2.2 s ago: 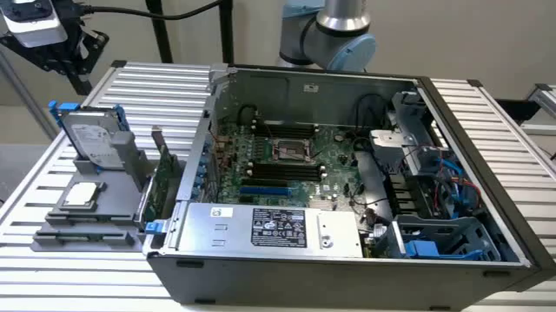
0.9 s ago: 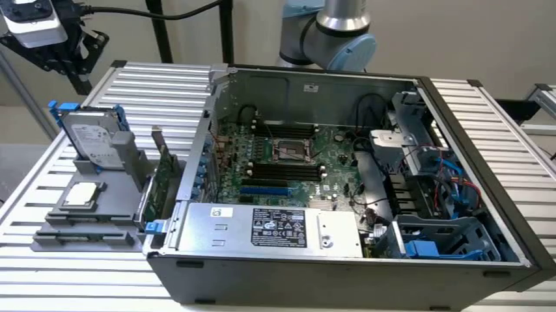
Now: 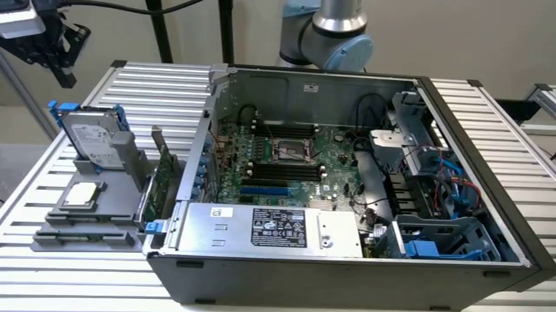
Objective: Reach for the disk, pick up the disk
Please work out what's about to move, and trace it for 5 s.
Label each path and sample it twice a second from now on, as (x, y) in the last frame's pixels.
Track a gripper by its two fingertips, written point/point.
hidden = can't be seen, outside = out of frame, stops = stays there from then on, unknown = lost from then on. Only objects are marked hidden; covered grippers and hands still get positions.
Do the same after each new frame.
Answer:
gripper: (70, 84)/(70, 84) (60, 82)/(60, 82) (59, 83)/(58, 82) stops

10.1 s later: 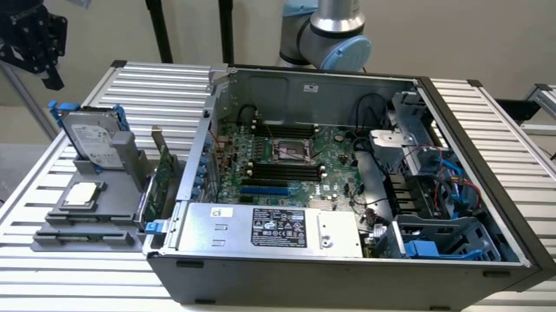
gripper: (57, 87)/(57, 87) (61, 87)/(61, 88) (62, 87)/(62, 88) (65, 86)/(59, 92) (70, 86)/(58, 99) (73, 89)/(59, 105) (75, 93)/(62, 109) (76, 98)/(63, 113) (77, 102)/(65, 118) (79, 106)/(68, 122) (80, 109)/(69, 125)

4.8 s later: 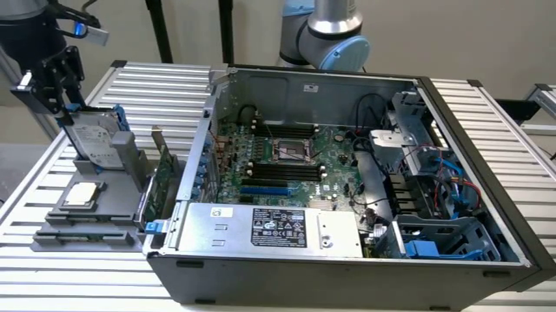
gripper: (80, 108)/(69, 124) (81, 111)/(70, 127) (82, 113)/(72, 129) (82, 114)/(72, 130) (83, 115)/(74, 130) (82, 118)/(76, 128) stops

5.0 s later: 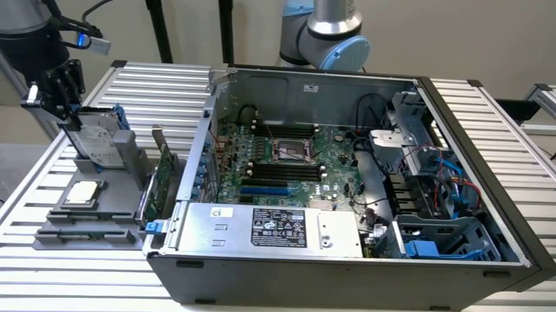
hard disk in blue caddy: (98, 138) (98, 138) (98, 138) (98, 137) (98, 136) (98, 135) (97, 133) (94, 124) (91, 115) (87, 106) (84, 97)
gripper: (81, 121)/(76, 129) (82, 121)/(77, 129) (82, 121)/(77, 129) (82, 121)/(77, 129) (82, 121)/(77, 129) (81, 119)/(76, 128) (80, 116)/(74, 125) (76, 109)/(70, 117) (70, 98)/(64, 107) (64, 87)/(57, 95) (58, 75)/(52, 83)

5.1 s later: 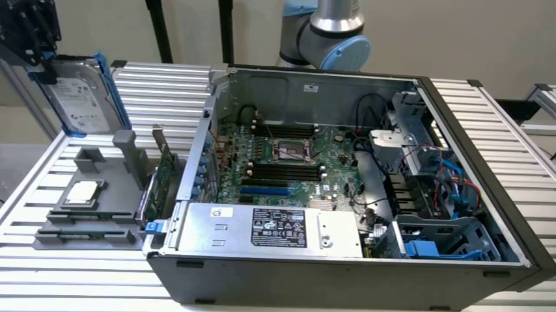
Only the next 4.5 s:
hard disk in blue caddy: (83, 95) (86, 83) (88, 72) (95, 59) (108, 49) (121, 45) (135, 46) (149, 47) (163, 50) (180, 53)
gripper: (58, 72)/(51, 81) (58, 60)/(51, 68) (63, 46)/(56, 54) (70, 32)/(63, 39) (79, 19)/(72, 26) (92, 15)/(86, 22) (107, 16)/(101, 24) (122, 17)/(117, 25) (138, 19)/(133, 28) (154, 22)/(150, 30)

